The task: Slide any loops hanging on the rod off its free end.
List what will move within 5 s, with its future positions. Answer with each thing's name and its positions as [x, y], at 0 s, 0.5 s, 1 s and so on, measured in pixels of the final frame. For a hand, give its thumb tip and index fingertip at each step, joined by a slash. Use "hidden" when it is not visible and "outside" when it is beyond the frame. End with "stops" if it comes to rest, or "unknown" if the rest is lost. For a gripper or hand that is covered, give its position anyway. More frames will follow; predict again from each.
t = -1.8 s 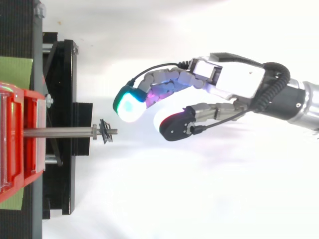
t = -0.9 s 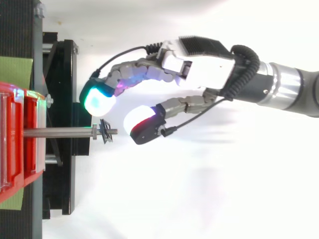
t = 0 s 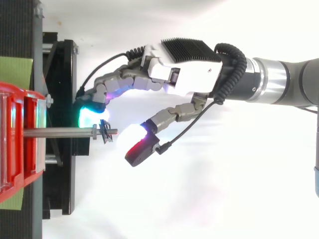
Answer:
five-fingered robot hand: [120, 154]/[90, 133] [115, 154]/[87, 132] [112, 154]/[85, 132] [111, 154]/[85, 133] [109, 155]/[81, 135] [108, 155]/[79, 135] [111, 160]/[81, 141] [112, 164]/[84, 146] [109, 159]/[86, 147] [106, 154]/[88, 147] [105, 150]/[90, 147]

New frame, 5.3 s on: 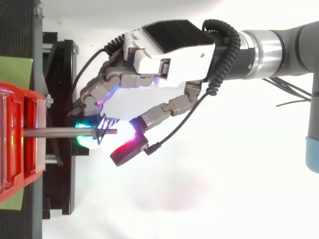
black rectangular loop: [101, 130] [106, 128] [135, 130] [150, 126] [159, 117] [167, 106] [175, 95] [182, 89] [193, 123] [197, 139] [197, 139]
black rectangular loop: [106, 127] [112, 125] [141, 122] [157, 115] [167, 109] [176, 103] [185, 91] [190, 81] [174, 85] [166, 87] [166, 87]
black rectangular loop: [111, 126] [118, 124] [145, 120] [161, 113] [172, 105] [183, 97] [192, 85] [200, 73] [196, 66] [202, 60] [215, 56]
five-fingered robot hand: [106, 150]/[91, 148] [112, 148]/[100, 145] [140, 150]/[127, 143] [157, 146]/[144, 139] [166, 140]/[153, 133] [174, 133]/[161, 125] [183, 123]/[169, 115] [190, 112]/[177, 106] [190, 102]/[179, 99] [198, 94]/[186, 94] [213, 88]/[199, 89]

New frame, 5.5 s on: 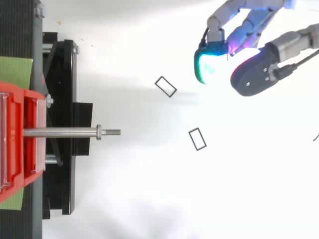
black rectangular loop: [228, 51] [243, 4] hidden hidden hidden hidden hidden hidden hidden hidden [300, 10]
five-fingered robot hand: [228, 81]/[212, 84] [238, 31]/[224, 44] [239, 0]/[230, 12] outside outside [236, 0]/[228, 0] [237, 1]/[230, 2] [239, 4]/[232, 5] [244, 9]/[240, 12] [258, 25]/[255, 28] [271, 42]/[269, 45]

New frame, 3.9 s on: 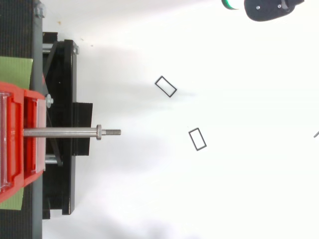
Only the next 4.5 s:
black rectangular loop: hidden hidden [300, 10] [302, 19] [282, 25] [272, 29] [268, 32] [266, 35] stops
five-fingered robot hand: [242, 6]/[237, 9] [255, 22]/[252, 25] [268, 38]/[266, 41] [277, 56]/[273, 57] [257, 67]/[249, 66] [247, 75]/[237, 72] [244, 80]/[233, 75] [241, 84]/[231, 77] stops

